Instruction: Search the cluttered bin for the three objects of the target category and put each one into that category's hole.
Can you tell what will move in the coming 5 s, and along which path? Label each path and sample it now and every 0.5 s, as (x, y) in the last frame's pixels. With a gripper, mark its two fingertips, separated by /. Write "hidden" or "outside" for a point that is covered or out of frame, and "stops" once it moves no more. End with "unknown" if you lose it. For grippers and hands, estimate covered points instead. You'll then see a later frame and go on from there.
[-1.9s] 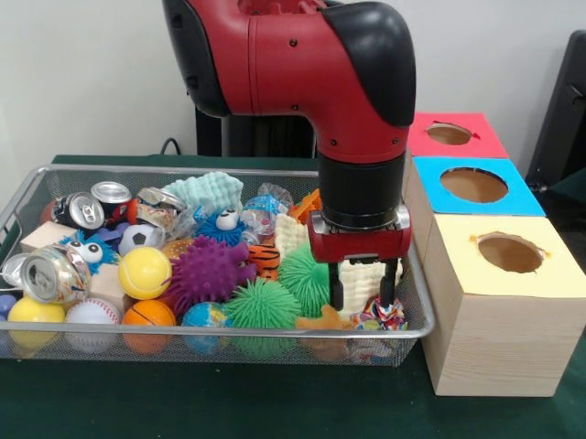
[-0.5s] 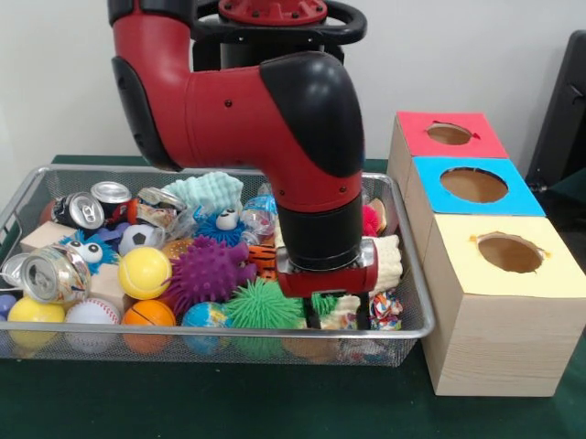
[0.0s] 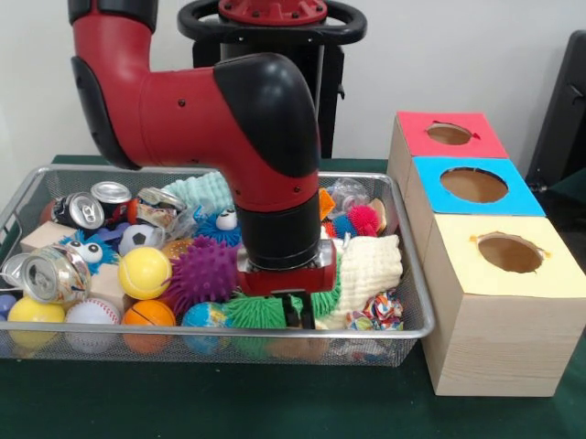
small tan plush animal: (298, 346) (294, 343) (304, 338) (386, 282) (459, 237) (435, 213) (411, 177) (436, 137) (467, 128) (471, 136) (429, 132)
gripper: (301, 333)/(299, 333) (287, 332)/(287, 332) (298, 320)/(298, 320) (379, 266)/(379, 266) (455, 214)/(455, 214) (441, 196)/(441, 196) (402, 154)/(402, 154) (435, 108)/(435, 108) (481, 101)/(481, 101) (476, 118)/(476, 118) (427, 113)/(427, 113)

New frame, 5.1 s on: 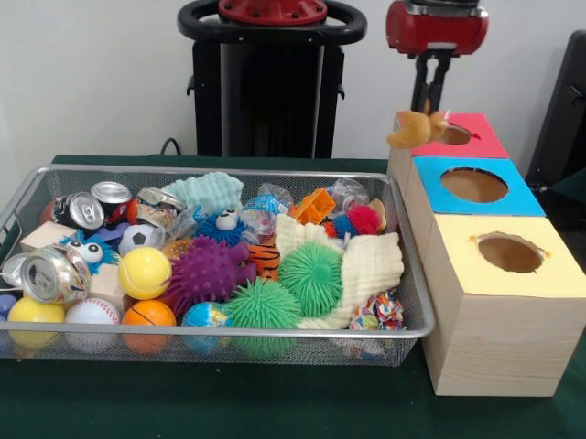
small tan plush animal: (418, 128) (415, 96) (448, 85) (458, 87) (442, 104) (439, 112) (467, 117) (472, 121) (456, 128) (416, 135) (413, 131)
gripper: (420, 110)/(420, 110) (413, 77)/(413, 77) (460, 54)/(460, 54) (463, 69)/(463, 69) (438, 90)/(438, 90) (446, 102)/(446, 102) (477, 108)/(477, 108) (486, 120)/(486, 120) (463, 130)/(463, 130) (415, 120)/(415, 120) (410, 115)/(410, 115)

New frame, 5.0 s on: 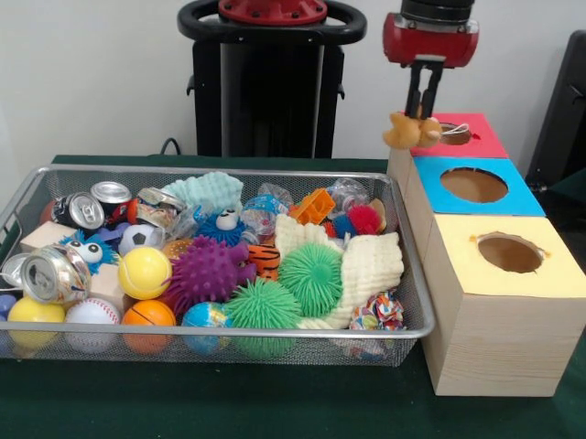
small tan plush animal: (413, 131) (473, 120) (460, 123) (438, 128) (434, 129) (444, 127) (448, 128) (447, 129) stops
gripper: (413, 115)/(413, 115) (475, 103)/(475, 103) (474, 102)/(474, 102) (427, 116)/(427, 116) (429, 115)/(429, 115) (441, 113)/(441, 113) (447, 117)/(447, 117) (444, 118)/(444, 118) (451, 117)/(427, 116) stops

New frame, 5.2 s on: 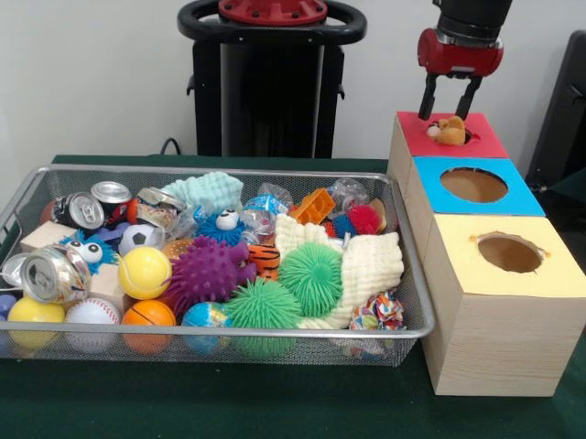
gripper: (448, 118)/(423, 117) (441, 130)/(416, 129) (441, 131)/(416, 130) (448, 119)/(423, 118) (468, 83)/(441, 81) (463, 77)/(435, 75) (439, 93)/(408, 91) (402, 131)/(371, 130) (389, 170)/(355, 168) (389, 217)/(353, 215) (396, 242)/(359, 242)

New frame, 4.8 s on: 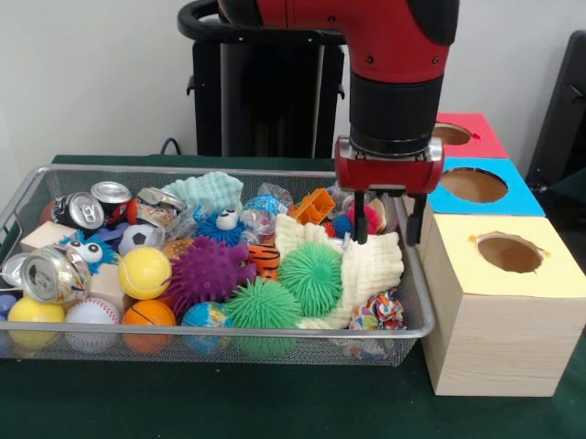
orange toy block: (311, 208) (311, 208) (311, 207) (311, 204) (306, 195) (303, 196) (305, 197) stops
gripper: (398, 241)/(361, 241) (371, 243)/(335, 242) (333, 241)/(302, 241) (339, 231)/(310, 231) (341, 216)/(312, 217) (329, 205)/(299, 205) (328, 202)/(298, 202) (360, 197)/(332, 198) (375, 214)/(347, 215) (377, 233)/(347, 235) (380, 238)/(348, 240)

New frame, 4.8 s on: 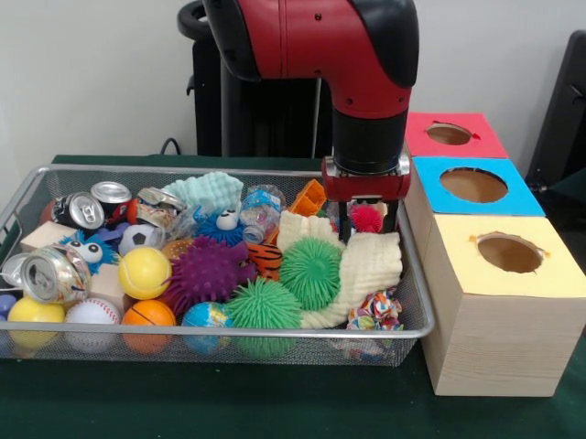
gripper: (377, 237)/(346, 239) (380, 243)/(348, 245) (375, 248)/(342, 250) (364, 250)/(331, 252) (352, 248)/(318, 250) (347, 247)/(313, 249) (346, 246)/(312, 248) (344, 248)/(309, 250) (316, 250)/(282, 252) (294, 244)/(261, 247) (321, 236)/(289, 239)

